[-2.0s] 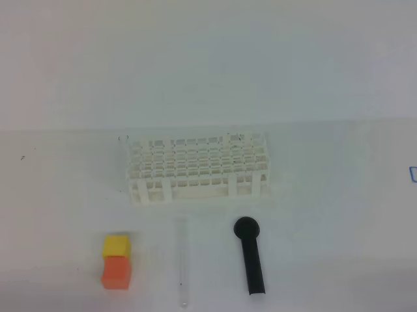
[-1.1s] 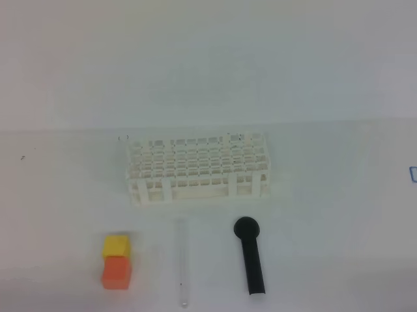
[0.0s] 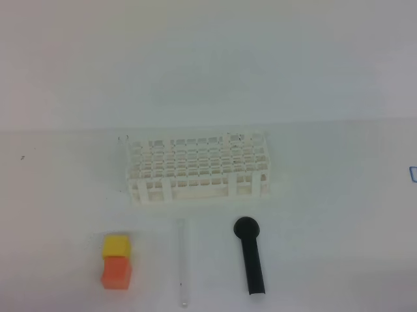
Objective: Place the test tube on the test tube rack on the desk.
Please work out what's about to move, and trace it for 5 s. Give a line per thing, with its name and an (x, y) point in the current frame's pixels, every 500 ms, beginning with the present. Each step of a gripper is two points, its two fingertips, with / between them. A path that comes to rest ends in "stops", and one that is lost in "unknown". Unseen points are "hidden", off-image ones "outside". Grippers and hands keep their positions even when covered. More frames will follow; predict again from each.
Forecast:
clear glass test tube: (183, 263) (183, 263) (183, 263) (183, 263) (183, 263) (183, 263) (183, 263) (183, 263) (184, 262) (190, 261) (193, 231)
left gripper: outside (2, 272)/(6, 276) (51, 260)/(59, 273) (120, 255)/(125, 266) (160, 265)/(186, 262) (153, 281)/(185, 281) (155, 287)/(189, 288) (161, 291)/(196, 290) (174, 290)/(207, 288) (184, 287)/(202, 286) (190, 255)/(199, 257)

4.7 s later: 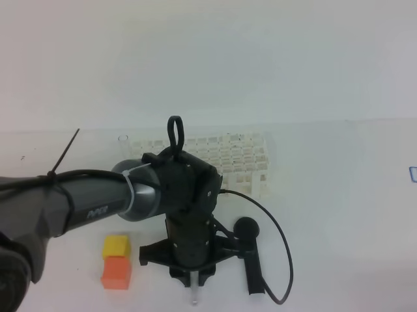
clear glass test tube: (193, 261) (192, 212) (192, 163) (200, 172) (211, 195) (222, 218) (223, 224) (223, 224) (224, 225) (224, 229) (223, 225)
left gripper: (188, 285)/(200, 285) (191, 235)/(199, 239) (195, 185)/(198, 193) (204, 193)/(206, 204) (213, 215)/(217, 229) (222, 237)/(227, 253) (222, 242)/(227, 259) (222, 242)/(227, 259) (223, 244)/(228, 261) (223, 248)/(228, 265) (222, 244)/(228, 261)
right gripper: outside outside outside outside outside outside outside outside (364, 242)/(360, 253) (302, 237)/(300, 247) (271, 196)/(258, 219)

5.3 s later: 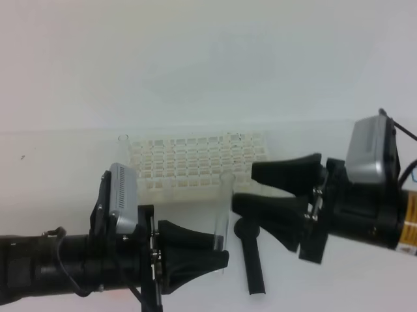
clear glass test tube: (223, 223) (225, 226) (225, 226) (225, 225) (224, 225) (224, 226) (226, 229) (240, 209) (274, 158) (273, 177) (272, 184)
left gripper: (222, 241)/(227, 259) (223, 242)/(229, 261) (223, 242)/(229, 261) (223, 242)/(228, 260) (222, 242)/(227, 260) (222, 243)/(227, 261) (220, 241)/(233, 263) (221, 245)/(233, 265) (225, 255)/(227, 265) (183, 237)/(187, 247) (83, 202)/(90, 213)
right gripper: (253, 171)/(233, 203) (235, 150)/(212, 181) (230, 98)/(210, 129) (217, 135)/(204, 159) (203, 172)/(197, 190) (197, 187)/(194, 203) (198, 190)/(194, 205) (213, 170)/(207, 184) (247, 119)/(238, 134) (243, 143)/(236, 158) (240, 150)/(233, 166)

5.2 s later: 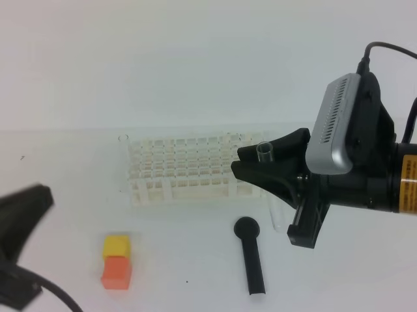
clear glass test tube: (271, 187) (271, 188) (271, 189) (270, 190) (267, 195) (267, 198) (267, 199) (266, 200) (264, 203) stops
left gripper: (43, 189)/(51, 199) outside outside outside outside (16, 307)/(25, 310) outside outside outside outside outside
right gripper: (238, 153)/(232, 169) (238, 153)/(232, 169) (238, 153)/(232, 169) (237, 155)/(231, 170) (235, 158)/(229, 173) (235, 158)/(228, 173) (235, 158)/(228, 173) (234, 159)/(227, 173) (232, 161)/(225, 176) stops

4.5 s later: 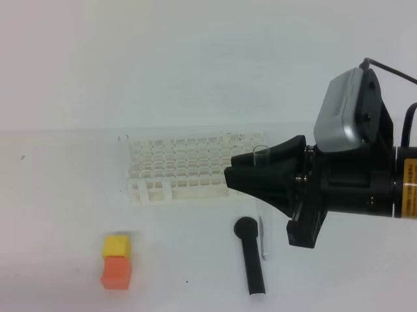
clear glass test tube: (264, 203) (265, 205) (266, 207) (263, 204) (257, 199) (252, 193) (250, 192) (253, 178) (240, 156) (192, 148) (145, 140)
right gripper: (232, 161)/(225, 176) (232, 164)/(226, 179) (232, 167)/(226, 182) (230, 165)/(224, 181) (227, 162)/(221, 176) (224, 158)/(218, 172) (224, 159)/(217, 171) (232, 142)/(223, 154) (224, 121)/(214, 131) (177, 113)/(166, 122) (129, 104)/(118, 112)

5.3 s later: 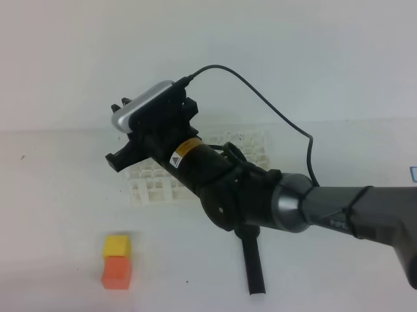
clear glass test tube: (138, 136) (138, 143) hidden hidden hidden hidden (139, 157) stops
right gripper: (124, 101)/(114, 107) (130, 111)/(119, 118) (134, 127)/(123, 133) (140, 135)/(128, 142) (145, 135)/(126, 145) (150, 104)/(123, 118) (193, 72)/(173, 93) (253, 88)/(249, 117) outside outside outside

